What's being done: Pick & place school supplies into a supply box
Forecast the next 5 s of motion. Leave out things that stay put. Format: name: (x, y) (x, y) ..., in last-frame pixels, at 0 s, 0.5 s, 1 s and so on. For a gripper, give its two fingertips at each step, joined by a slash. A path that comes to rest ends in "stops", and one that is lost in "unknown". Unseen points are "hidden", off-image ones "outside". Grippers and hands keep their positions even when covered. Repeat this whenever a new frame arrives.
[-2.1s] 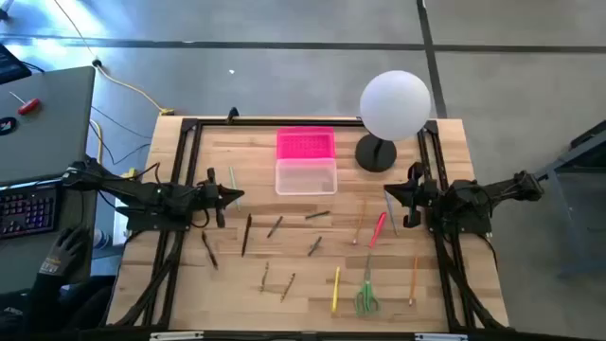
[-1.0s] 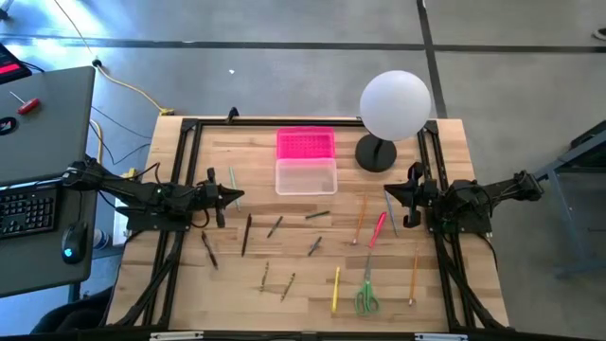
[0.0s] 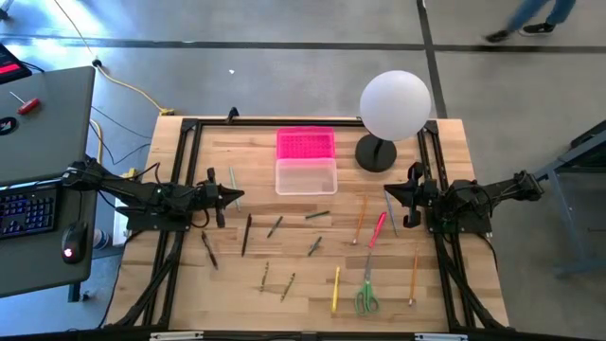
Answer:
robot's left gripper: (244, 192)/(244, 194) (244, 192)/(244, 194) (244, 192)/(244, 194) (244, 192)/(244, 194) (244, 192)/(244, 194) (244, 192)/(244, 194) (244, 192)/(244, 194) (244, 192)/(245, 195) (243, 185)/(244, 188) (230, 161)/(232, 163) (230, 159)/(232, 161)
robot's right gripper: (384, 187)/(384, 187) (384, 187)/(384, 187) (384, 187)/(384, 187) (384, 187)/(384, 187) (384, 187)/(384, 187) (386, 186)/(386, 186) (388, 183)/(388, 183) (387, 183)/(387, 183) (385, 181)/(385, 181) (387, 176)/(387, 176) (384, 175)/(387, 170)

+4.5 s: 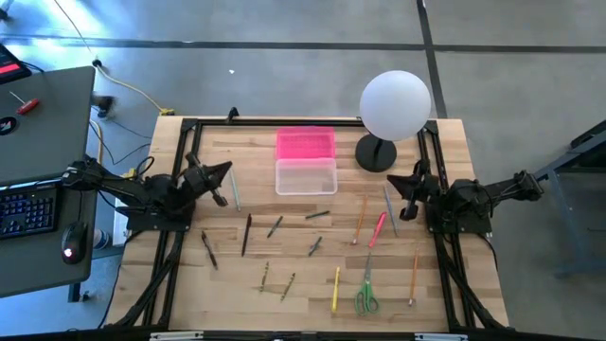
blue pencil: (390, 210) (390, 210) (390, 210) (390, 210) (390, 210) (390, 210) (390, 210) (390, 210) hidden hidden (347, 170)
robot's left gripper: (230, 161)/(232, 163) (230, 159)/(232, 161) (237, 152)/(238, 154) stops
robot's right gripper: (387, 176)/(387, 176) (384, 175)/(387, 170) (374, 181)/(377, 175) (377, 184)/(382, 179) (380, 196)/(386, 193) (384, 197)/(389, 195) (383, 195)/(388, 193) (383, 191)/(384, 191) (370, 187)/(371, 187) (338, 166)/(338, 166) (297, 155)/(297, 155)

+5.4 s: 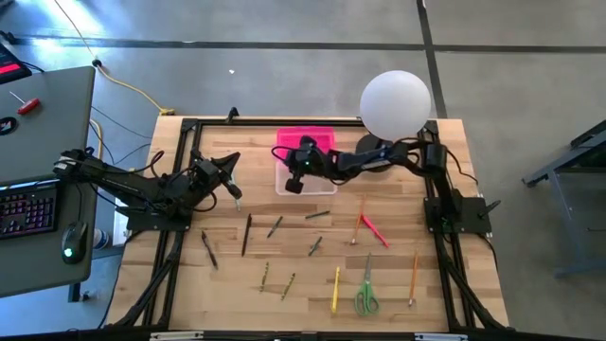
orange pencil: (359, 220) (359, 220) (359, 220) (359, 220) (359, 220) (359, 220) (359, 220) (356, 219) (344, 217) (337, 216) (336, 215)
robot's right gripper: (285, 162)/(285, 162) (289, 167)/(290, 163) (322, 187)/(324, 183) (360, 214)/(363, 209) (362, 227)/(364, 222) (366, 223)/(369, 219) (368, 223)/(370, 218) (368, 226)/(371, 221) (366, 222)/(369, 217) (366, 220)/(368, 215) (366, 216)/(367, 212)

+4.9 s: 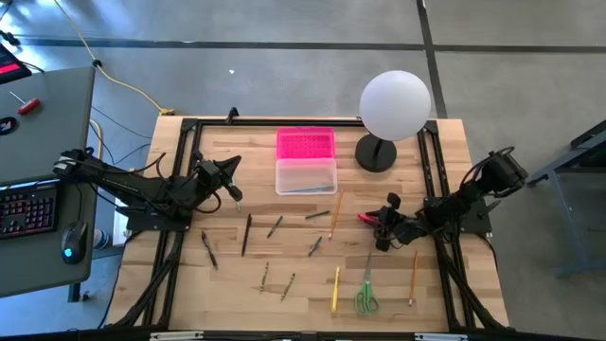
pink pen: (377, 223) (368, 212) (323, 186) (308, 179) stops
robot's left gripper: (240, 156)/(241, 158) (240, 156)/(241, 158) (240, 156)/(241, 157) (238, 163)/(239, 165) (237, 171)/(238, 173) (242, 175)/(244, 176) (247, 175)/(249, 177) (247, 179)/(249, 181) (241, 177)/(250, 183) (233, 178)/(240, 181) (232, 182)/(240, 183)
robot's right gripper: (366, 217)/(368, 212) (353, 205)/(354, 204) (310, 183)/(310, 181) (290, 175)/(291, 172) (290, 172)/(291, 169) (288, 179)/(289, 175) (290, 189)/(290, 186) stops

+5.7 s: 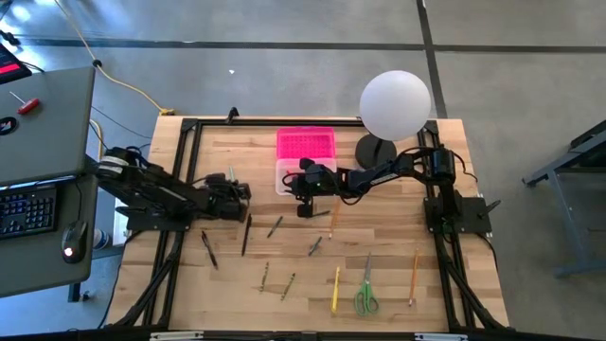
mint green pencil: (235, 189) (234, 189) (231, 189) (230, 188) (229, 188) (229, 187) (235, 187) (253, 193) hidden (255, 195) (256, 196)
robot's left gripper: (230, 181)/(238, 180) (230, 180)/(237, 180) (231, 180)/(234, 181) (229, 180)/(235, 182) (227, 181)/(233, 184) (229, 180)/(234, 182) (233, 179)/(234, 179) (257, 187)/(258, 188) (266, 179)/(268, 180) (258, 182)/(267, 186) (255, 183)/(260, 185)
robot's right gripper: (285, 191)/(286, 187) (285, 191)/(286, 187) (285, 193)/(285, 189) (285, 193)/(286, 190) (286, 193)/(286, 190) (286, 193)/(286, 190) (286, 193)/(286, 190) (289, 193)/(289, 189) (318, 192)/(318, 188) stops

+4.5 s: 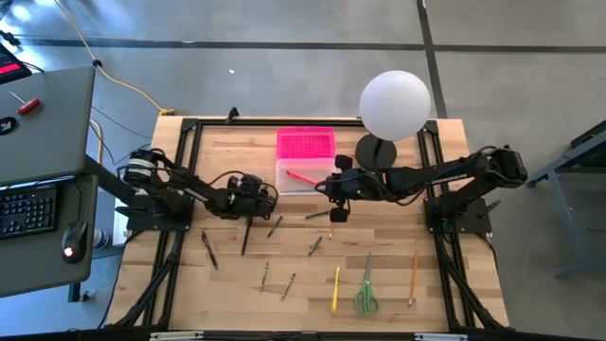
mint green pencil: (255, 195) (256, 196) (256, 196) hidden hidden hidden hidden hidden hidden (305, 186) (305, 186)
robot's left gripper: (258, 182)/(267, 186) (255, 183)/(260, 185) (256, 183)/(257, 184) (262, 182)/(263, 183) (277, 183)/(277, 184) (302, 173)/(303, 174) (325, 175)/(325, 176) (325, 173)/(327, 179) (317, 155)/(318, 161) (252, 157)/(255, 162) (224, 197)/(228, 201)
robot's right gripper: (318, 189)/(318, 185) (318, 189)/(318, 185) (318, 189)/(318, 185) (318, 189)/(318, 185) (317, 189)/(318, 185) (316, 188)/(316, 184) (317, 188)/(317, 184) (317, 188)/(317, 184) (313, 183)/(314, 179) (317, 187)/(317, 183) (331, 188)/(332, 184)

